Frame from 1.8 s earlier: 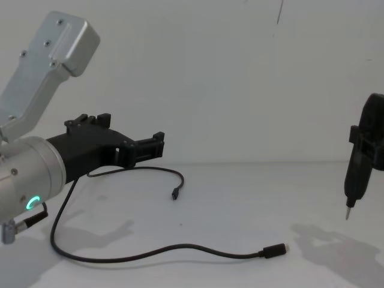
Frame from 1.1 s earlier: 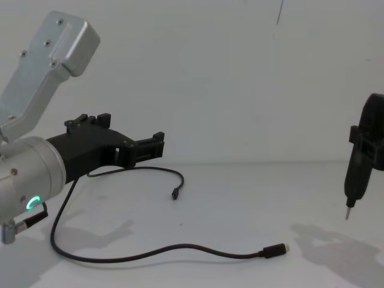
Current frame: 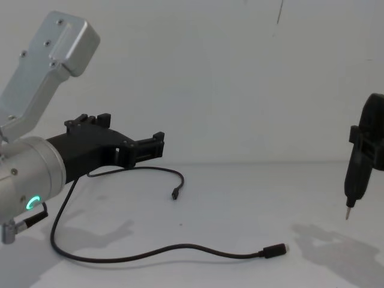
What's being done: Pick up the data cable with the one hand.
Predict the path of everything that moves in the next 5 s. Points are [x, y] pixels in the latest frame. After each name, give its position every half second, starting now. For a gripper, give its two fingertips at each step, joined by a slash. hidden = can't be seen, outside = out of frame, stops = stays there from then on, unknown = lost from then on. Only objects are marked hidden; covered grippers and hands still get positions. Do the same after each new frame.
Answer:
left gripper: [106, 118]/[160, 137] [110, 119]/[164, 137] [133, 128]/[183, 150] [145, 148]/[186, 170] [154, 167]/[188, 190] [157, 186]/[185, 210] [164, 201]/[191, 229] [172, 217]/[196, 248] [178, 230]/[199, 258] [183, 238]/[194, 254] [186, 240]/[191, 245]

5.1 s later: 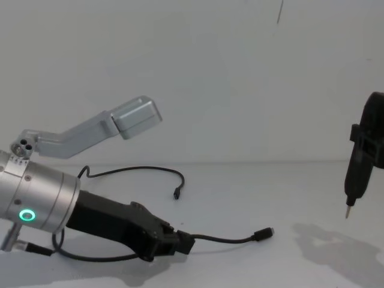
black data cable: [150, 223] [165, 208] [171, 197] [173, 194] stops
black voltage tester pen: [365, 148] [366, 112] [355, 89] [354, 86] [352, 91] [346, 103] [340, 98] [335, 95] [331, 95] [330, 95] [328, 96]
left gripper: [187, 239]/[191, 244] [208, 209]/[212, 214] [215, 191]/[220, 195] [218, 186]/[223, 190] stops
right gripper: [353, 133]/[364, 130] [358, 93]/[367, 93] [346, 69]/[356, 71] [345, 67]/[355, 70] [344, 72]/[355, 74] [338, 83]/[349, 85] [333, 79]/[343, 80] [327, 76]/[337, 78] [323, 76]/[334, 77] [321, 77]/[332, 78] [319, 78]/[331, 78]

